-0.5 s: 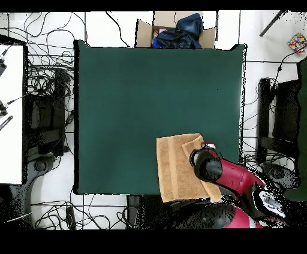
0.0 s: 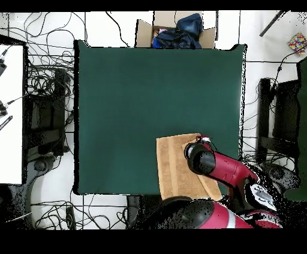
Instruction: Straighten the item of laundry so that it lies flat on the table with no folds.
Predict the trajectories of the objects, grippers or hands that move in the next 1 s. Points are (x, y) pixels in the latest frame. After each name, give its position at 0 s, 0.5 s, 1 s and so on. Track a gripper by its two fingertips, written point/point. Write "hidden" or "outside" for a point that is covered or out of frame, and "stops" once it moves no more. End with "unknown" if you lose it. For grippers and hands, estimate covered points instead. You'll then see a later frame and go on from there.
gripper: (203, 139)/(203, 147) (198, 139)/(199, 147) (206, 144)/(206, 153)

